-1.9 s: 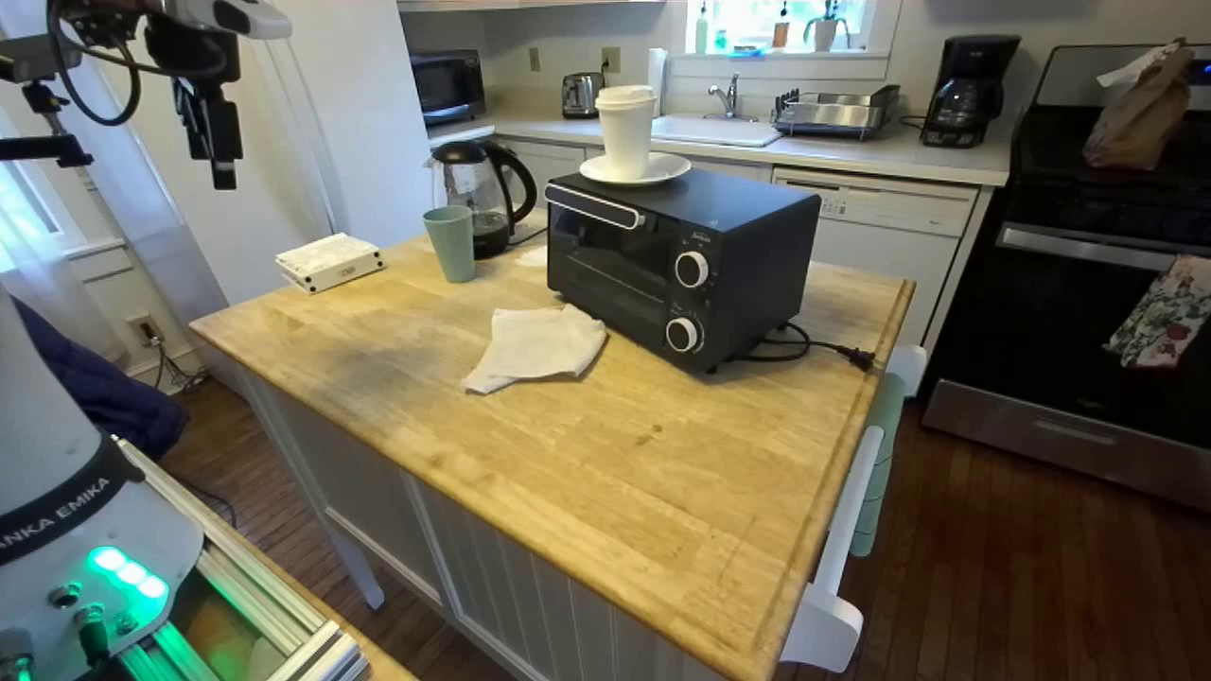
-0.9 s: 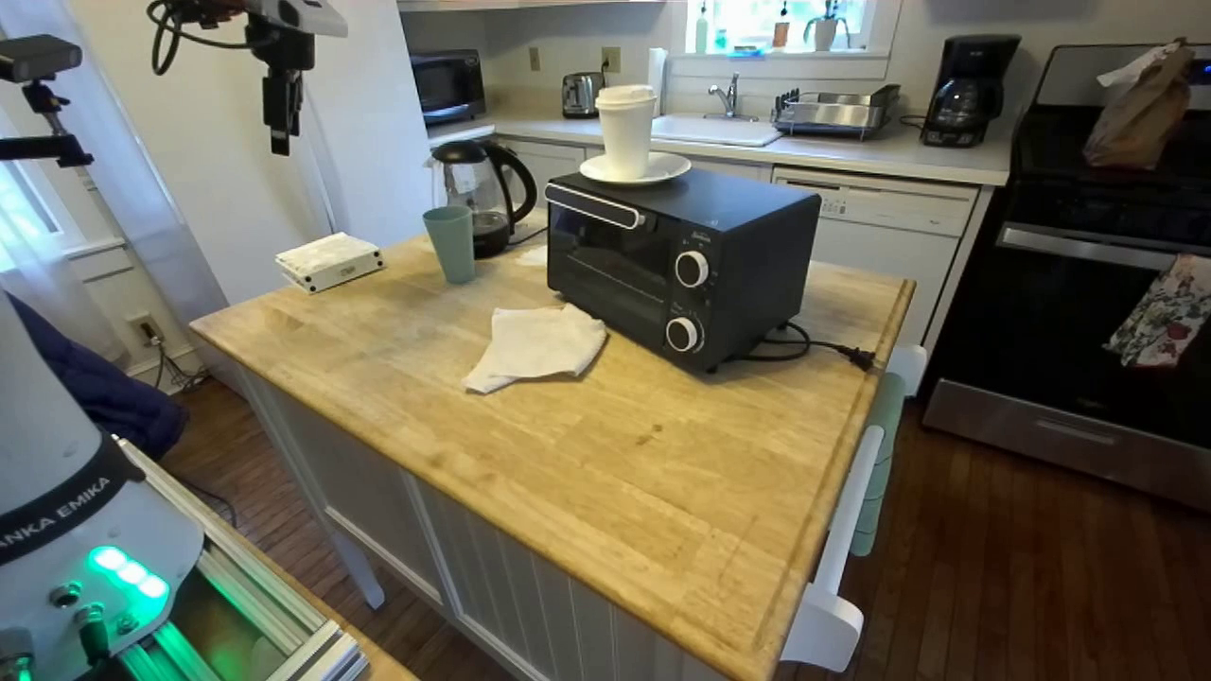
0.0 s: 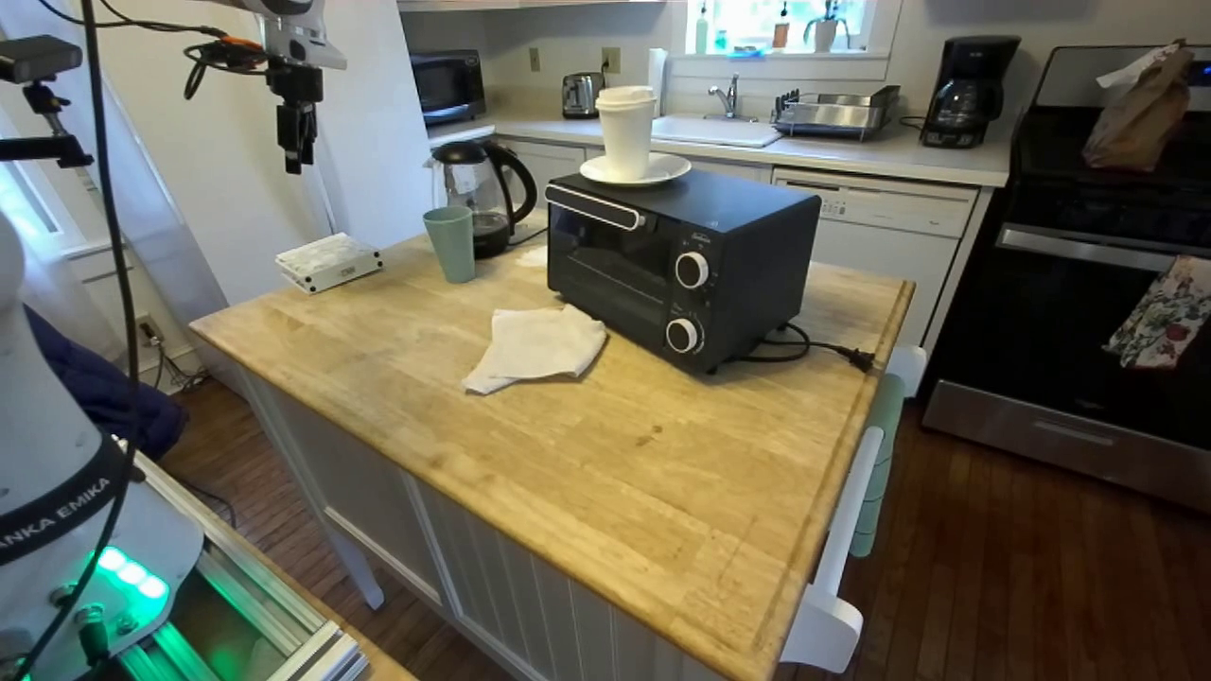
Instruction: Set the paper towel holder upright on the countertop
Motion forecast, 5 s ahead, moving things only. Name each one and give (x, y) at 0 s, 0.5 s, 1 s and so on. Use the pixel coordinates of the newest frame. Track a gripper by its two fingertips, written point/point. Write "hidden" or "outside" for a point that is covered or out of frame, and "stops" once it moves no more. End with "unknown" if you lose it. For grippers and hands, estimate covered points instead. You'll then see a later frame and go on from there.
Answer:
white napkin holder with paper towels: (329, 261) (329, 261) (329, 261) (329, 261) (329, 261) (329, 261) (329, 261) (329, 261) (329, 261) (335, 263) (353, 268)
gripper: (295, 174)/(307, 165) (318, 191)/(323, 182) (309, 224)/(311, 221) (325, 238)/(321, 236) (318, 243)/(306, 240) (316, 247)/(304, 247) (319, 250)/(306, 250) (319, 244)/(306, 244) (317, 249)/(303, 249) (316, 249)/(302, 253) (323, 253)/(314, 262)

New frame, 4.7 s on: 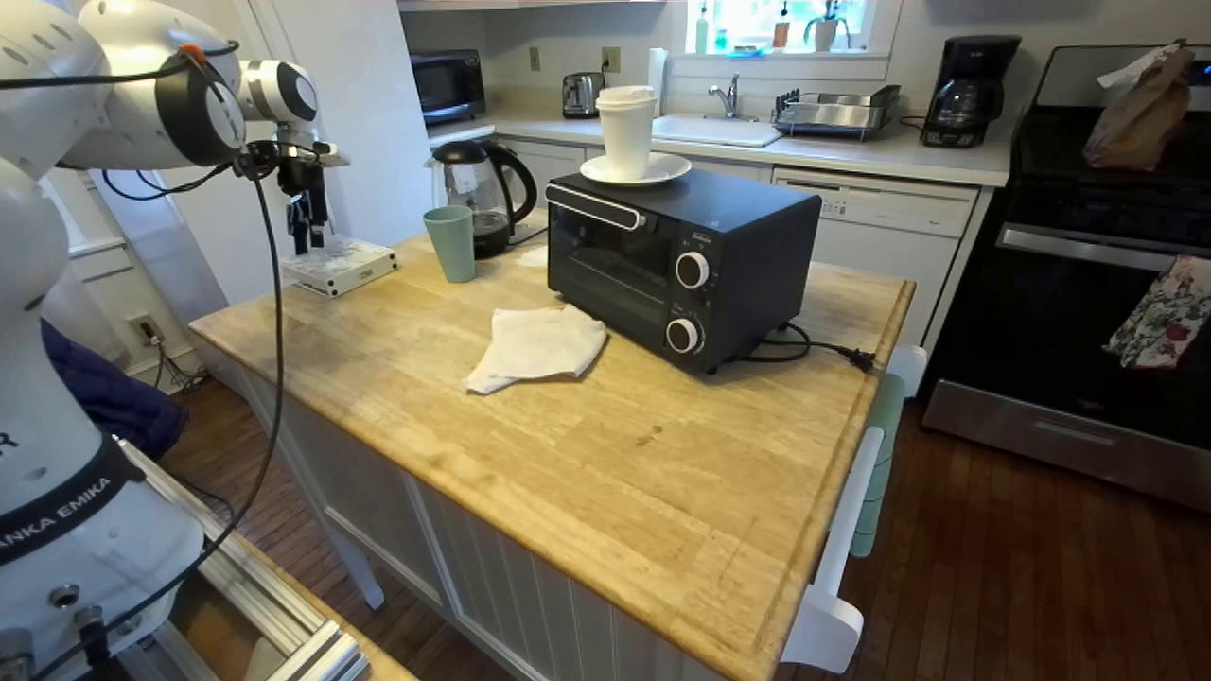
white napkin holder with paper towels: (339, 265) (360, 270) (365, 270) stops
gripper: (317, 247)/(304, 254) (328, 259)/(321, 266) (337, 259)/(329, 269) (343, 261)/(340, 264) (346, 247)/(345, 248) (339, 200)/(338, 201) (328, 177)/(327, 177) (332, 213)/(321, 219) (337, 220)/(322, 234) (348, 233)/(333, 252) (354, 239)/(342, 262)

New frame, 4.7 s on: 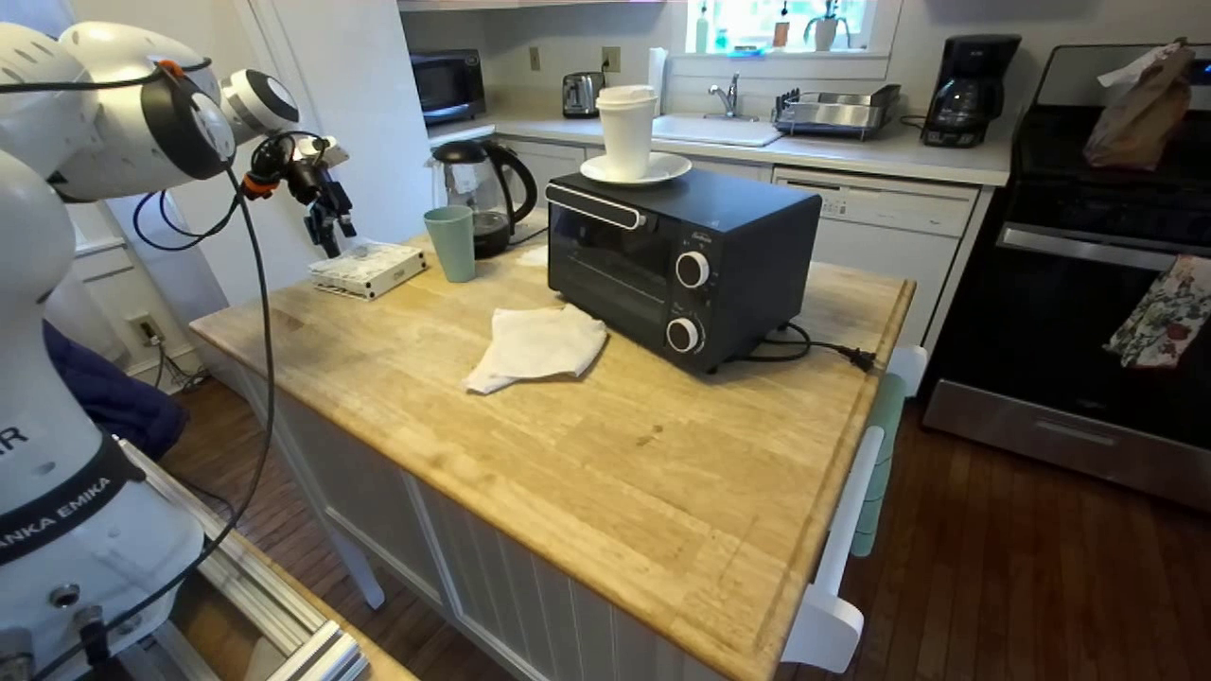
white napkin holder with paper towels: (367, 269) (377, 272) (388, 276) (399, 272) (396, 261) (367, 251) (352, 240) stops
gripper: (351, 237)/(337, 257) (355, 238)/(345, 263) (359, 243)/(356, 266) (366, 252)/(366, 258) (361, 240)/(361, 241) (335, 226)/(335, 226) (326, 199)/(326, 200) (336, 193)/(336, 193) (347, 197)/(340, 197) (340, 191)/(315, 194) (335, 198)/(305, 207)

